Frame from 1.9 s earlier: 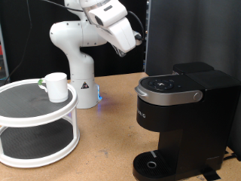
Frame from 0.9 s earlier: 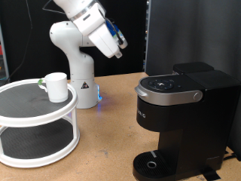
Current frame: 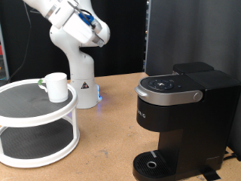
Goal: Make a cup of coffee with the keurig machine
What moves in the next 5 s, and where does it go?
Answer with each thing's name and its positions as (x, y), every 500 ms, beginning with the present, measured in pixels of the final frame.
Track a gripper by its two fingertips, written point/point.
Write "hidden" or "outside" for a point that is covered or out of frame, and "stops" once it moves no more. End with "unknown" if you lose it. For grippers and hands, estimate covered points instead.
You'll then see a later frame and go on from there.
robot gripper: (102, 45)/(102, 44) (86, 43)/(87, 41) (76, 39)/(78, 37) (68, 39)/(70, 36) (58, 37)/(60, 35) (47, 36)/(49, 34) (46, 39)/(48, 37) (46, 43)/(47, 40) (46, 52)/(47, 49) (45, 61)/(47, 59) (44, 68)/(46, 64)

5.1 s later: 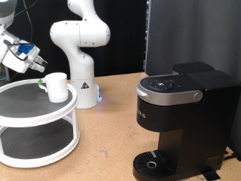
white mug: (56, 87) (56, 87) (56, 87) (56, 87) (56, 87) (56, 87) (57, 87) (57, 86) (58, 84) (57, 80) (57, 67)
robot gripper: (43, 70)/(46, 65) (43, 74)/(48, 67) (42, 78)/(50, 70) (43, 81)/(52, 72) (44, 86)/(53, 76) (45, 89)/(53, 79) (44, 86)/(52, 76) (43, 82)/(50, 75) (43, 80)/(46, 76) (43, 77)/(45, 73) (41, 64)/(44, 61)

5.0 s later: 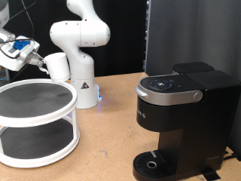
white mug: (57, 67) (64, 75) (73, 80) (81, 82) (88, 86) (93, 89) (96, 95) (102, 106) (108, 117) (111, 125) (115, 128)
robot gripper: (41, 64)/(44, 61) (48, 71)/(51, 68) (58, 74)/(60, 71) (66, 76)/(69, 72) (72, 79)/(75, 76) (77, 82)/(81, 78) (81, 87)/(84, 84) (87, 99)/(90, 95) (94, 110)/(97, 106) (97, 117)/(100, 113) (100, 121)/(104, 117)

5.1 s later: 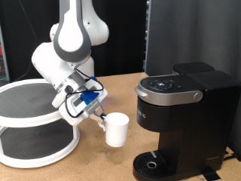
white mug: (116, 129) (122, 133) (128, 139) (135, 142) (140, 146) (145, 149) (148, 151) (149, 154) stops
robot gripper: (101, 122)/(105, 118) (107, 126)/(111, 121) (114, 131)/(117, 127) (120, 134)/(124, 130) (125, 138)/(129, 133) (130, 140)/(134, 136) (134, 143)/(137, 139) (134, 147)/(138, 141) (129, 149)/(136, 134) (122, 135)/(129, 118) (119, 125)/(126, 108)

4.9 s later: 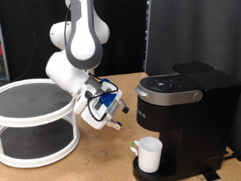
robot gripper: (119, 127)/(127, 111) (117, 114)/(124, 97) (117, 103)/(122, 85) (115, 89)/(120, 72) (113, 70)/(119, 54) (114, 60)/(119, 45) (124, 57)/(125, 44) (135, 54)/(130, 44) (143, 49)/(134, 41) (150, 49)/(134, 43) (164, 59)/(144, 53)

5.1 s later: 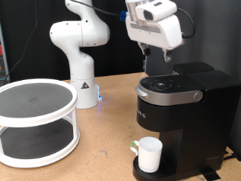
robot gripper: (168, 61)/(148, 54) (184, 51)/(162, 44) (180, 53)/(158, 47) (180, 61)/(158, 54) (177, 71)/(160, 65) (169, 80)/(161, 78) (165, 84)/(160, 82) (161, 84)/(157, 83) (160, 85)/(156, 83) stops

